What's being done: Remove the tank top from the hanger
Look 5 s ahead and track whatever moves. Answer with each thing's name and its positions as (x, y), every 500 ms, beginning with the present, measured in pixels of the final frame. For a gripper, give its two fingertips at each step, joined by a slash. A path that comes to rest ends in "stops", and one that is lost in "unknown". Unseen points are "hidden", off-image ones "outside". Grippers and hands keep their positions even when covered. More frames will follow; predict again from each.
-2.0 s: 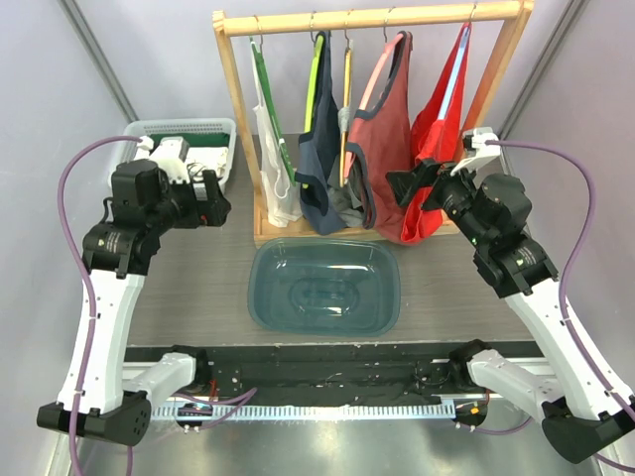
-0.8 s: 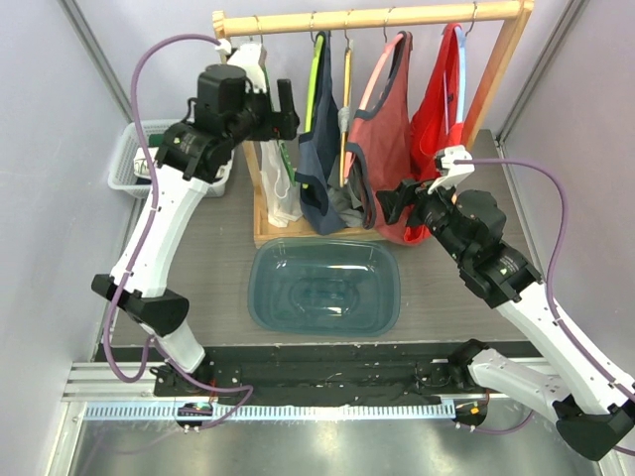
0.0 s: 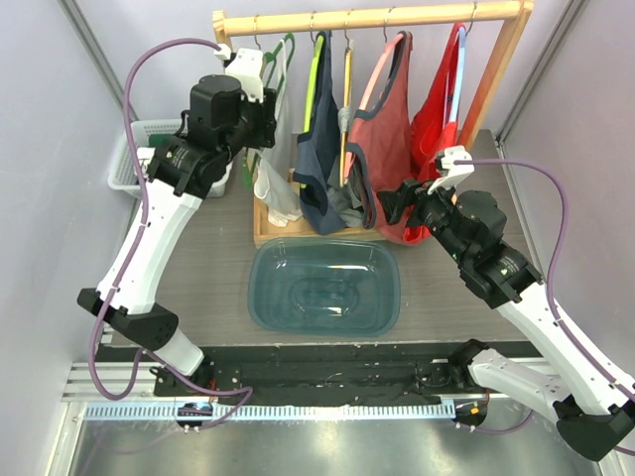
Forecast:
white tank top: (278, 163) (279, 158) (278, 152) (267, 173) (251, 179) (250, 189) (283, 238) (307, 258) (316, 255) (318, 256) (328, 253)
dark green hanger: (265, 99) (266, 95) (265, 91) (249, 120) (228, 121) (219, 103) (263, 152) (308, 181) (327, 184) stops
robot's left gripper: (254, 119)/(275, 123) (263, 127)/(265, 127) (254, 107)/(256, 107) (237, 144)/(239, 145) (210, 148)/(212, 149) (171, 154)/(173, 156) (216, 210)/(218, 212) (272, 191)/(272, 193) (288, 195)/(289, 197) stops
robot's right gripper: (379, 193)/(407, 186) (383, 195)/(408, 189) (383, 199)/(404, 194) (382, 199)/(403, 194) (381, 198)/(401, 193) (382, 193)/(403, 187) (391, 196)/(412, 190) (406, 200)/(427, 193) (388, 183)/(409, 177) (389, 177)/(392, 176) (414, 177)/(414, 177)

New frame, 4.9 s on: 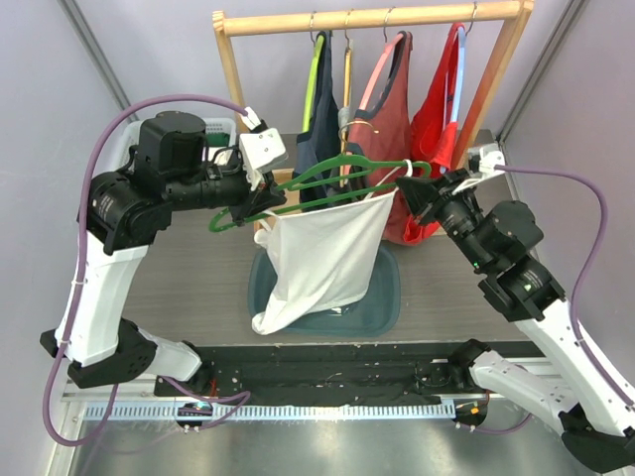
white tank top: (321, 256) (347, 245) (341, 244) (313, 256) (325, 267) (309, 279) (301, 284) (297, 286) (300, 284) (301, 278) (301, 275)
dark green hanger: (324, 186) (324, 186) (325, 191) (323, 189) (335, 180) (342, 182) (342, 203) (346, 221) (359, 229) (366, 221) (364, 216)
robot's left gripper: (286, 197)/(287, 199) (284, 198)/(285, 199) (281, 206)/(281, 208) (275, 202)/(275, 204) (295, 191)/(296, 193) (302, 190)/(303, 192) (301, 195)/(302, 197) (307, 221)/(307, 223) (305, 186)/(316, 228) (278, 173)/(302, 213) (281, 202)/(286, 209)
robot's right gripper: (401, 177)/(401, 177) (443, 173)/(443, 173) (445, 175)/(445, 175) (404, 190)/(443, 188) (411, 215)/(449, 193) (369, 248)/(390, 215) (396, 245)/(422, 207) (366, 213)/(386, 176) (380, 224)/(381, 222) (384, 218)/(385, 216) (375, 213)/(376, 212)

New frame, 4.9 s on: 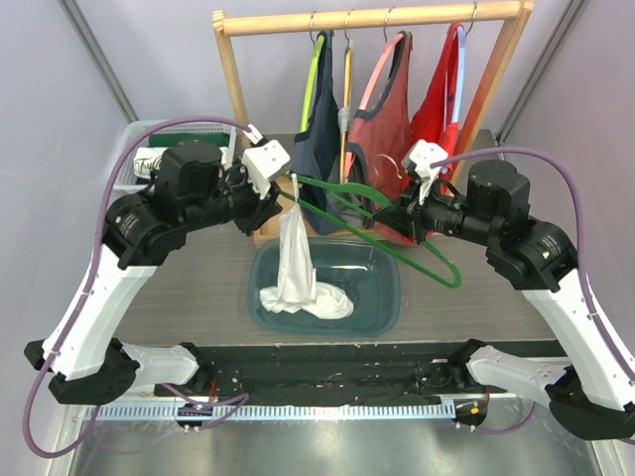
dark green hanger: (364, 216) (364, 216) (364, 217) (363, 223) (362, 223) (361, 225) (363, 229) (387, 240) (399, 242) (390, 247) (362, 263)
robot's left gripper: (277, 201)/(283, 208) (292, 197)/(299, 205) (300, 193)/(301, 194) (288, 184)/(288, 184) (286, 198)/(305, 216) (290, 199)/(296, 204) (289, 198)/(289, 198) (277, 182)/(277, 183) (282, 186)/(310, 216) (283, 206)/(291, 254) (296, 215)/(293, 265)
robot's right gripper: (376, 213)/(377, 212) (374, 212)/(375, 211) (378, 213)/(379, 212) (378, 221)/(379, 219) (375, 221)/(376, 219) (373, 222)/(374, 221) (376, 226)/(377, 225) (392, 243)/(393, 242) (434, 248)/(435, 246) (402, 244)/(403, 242) (373, 257)/(373, 256)

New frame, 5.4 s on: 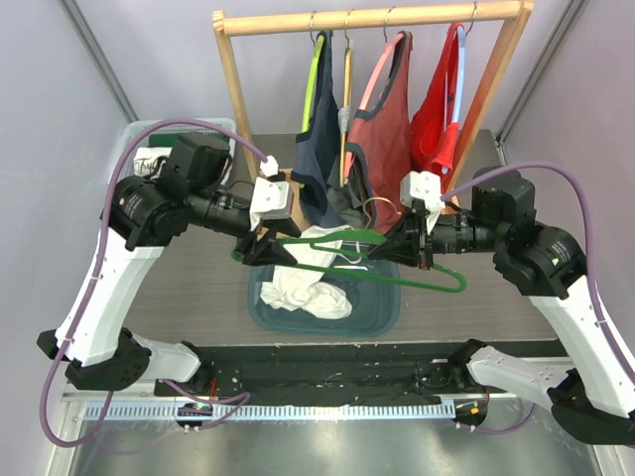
dark green hanger: (350, 257) (332, 238) (289, 194) (188, 131) (225, 126) (255, 110) (243, 97) (244, 92) (256, 93) (266, 97) (260, 126)
robot's left gripper: (301, 237)/(297, 263) (299, 245)/(299, 246) (242, 215)/(243, 217) (157, 170)/(158, 171) (205, 164)/(206, 165) (241, 125)/(242, 125) (221, 117)/(223, 117) (247, 121)/(248, 121) (255, 116)/(256, 116) (260, 126)/(261, 126) (264, 139)/(265, 139)
robot's right gripper: (368, 251)/(369, 249) (367, 244)/(368, 238) (393, 223)/(414, 188) (393, 187)/(419, 159) (381, 179)/(406, 156) (356, 171)/(370, 158) (350, 173)/(361, 161) (351, 172)/(359, 163) (360, 174)/(367, 166) stops

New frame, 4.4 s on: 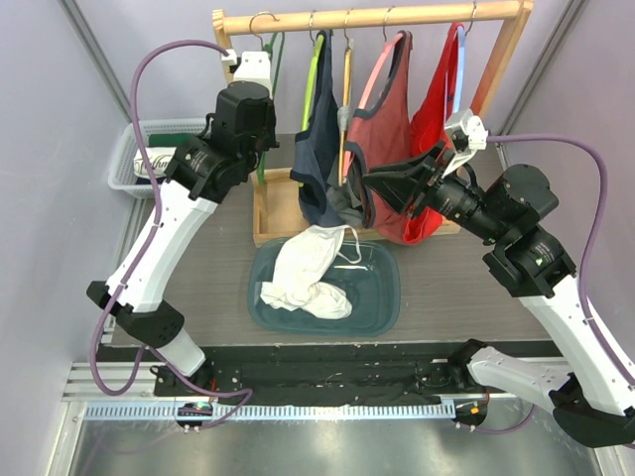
dark green hanger: (267, 94) (261, 123) (255, 150) (258, 160) (260, 170) (257, 180) (238, 137) (237, 102) (249, 101) (254, 101) (259, 101)
robot's left gripper: (260, 122)/(262, 122) (261, 137)/(263, 137) (234, 176)/(235, 177) (241, 187)/(242, 187) (240, 191)/(241, 192) (236, 200)/(237, 201) (223, 162)/(224, 162) (228, 125)/(230, 125) (243, 124)/(244, 124) (246, 128)/(247, 128) (218, 125)/(265, 131)
robot's right gripper: (364, 176)/(370, 169) (364, 176)/(369, 170) (318, 127)/(318, 127) (280, 121)/(280, 121) (276, 122)/(276, 122) (281, 114)/(281, 114) (301, 148)/(301, 148) (333, 165)/(333, 165) (343, 172)/(343, 172) (346, 173)/(346, 173) (319, 147)/(320, 147)

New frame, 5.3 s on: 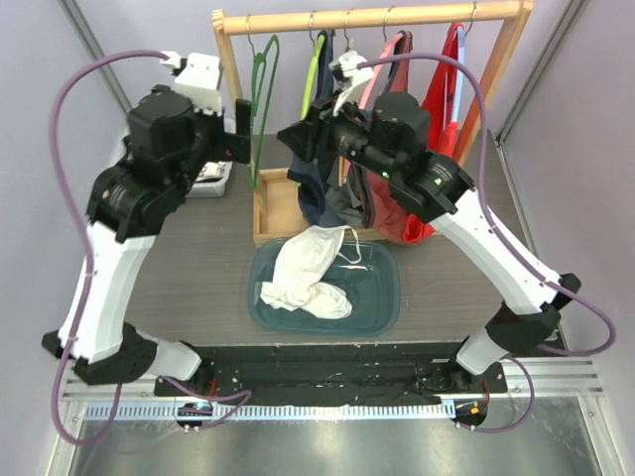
navy tank top: (316, 154) (321, 152) (327, 148) (326, 150) (319, 153) (317, 154) (318, 152) (322, 147) (323, 145) stops
lime green hanger: (311, 95) (313, 95) (324, 94) (324, 95) (315, 96) (312, 95) (314, 95) (321, 92) stops
robot's left gripper: (196, 119)/(247, 128) (158, 132)/(213, 146) (165, 132)/(219, 148) (167, 133)/(220, 149) (167, 134)/(220, 151) (168, 136)/(221, 152) (169, 138)/(221, 155) (169, 140)/(221, 156) stops
robot's right gripper: (281, 133)/(295, 125) (302, 133)/(327, 132) (337, 140)/(365, 141) (337, 139)/(367, 140) (333, 129)/(365, 126) (305, 108)/(342, 102) (287, 145)/(326, 135) (324, 150)/(356, 145) (339, 135)/(345, 134) (341, 132)/(346, 131) (364, 125)/(370, 124)

